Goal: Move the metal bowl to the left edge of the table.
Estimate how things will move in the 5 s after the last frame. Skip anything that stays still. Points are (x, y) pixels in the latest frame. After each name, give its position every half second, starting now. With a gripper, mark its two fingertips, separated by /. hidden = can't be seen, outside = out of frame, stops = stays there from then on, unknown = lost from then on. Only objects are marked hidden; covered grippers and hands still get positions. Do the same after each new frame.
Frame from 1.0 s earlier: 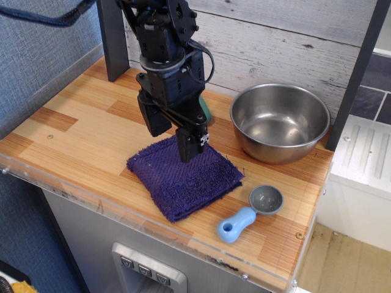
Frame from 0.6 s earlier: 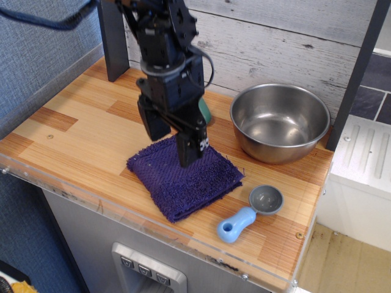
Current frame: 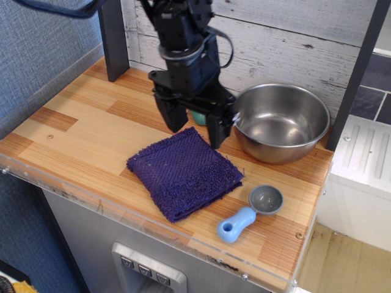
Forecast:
metal bowl: (280, 123) (280, 123) (280, 123) (280, 123) (280, 123) (285, 123) (285, 123) (285, 123) (269, 111) (191, 98) (134, 96)
black robot gripper: (177, 130)/(216, 148) (203, 117)/(251, 122) (216, 126)/(267, 118) (217, 132)/(264, 123) (232, 143)/(275, 134) (236, 140)/(256, 135) (236, 140)/(249, 133) (238, 132)/(250, 126) (211, 120)/(222, 115) (130, 108)/(142, 105) (73, 104)/(86, 103)

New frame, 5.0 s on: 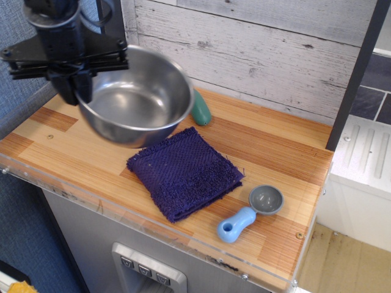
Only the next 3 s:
metal bowl: (134, 96) (104, 89) (90, 98) (99, 104) (93, 109) stops
black robot gripper: (73, 104)/(86, 103) (48, 99)/(62, 96) (40, 104)/(53, 101) (49, 116)/(65, 112) (37, 123)/(71, 118) (31, 108)/(79, 106) (37, 80)/(91, 78)

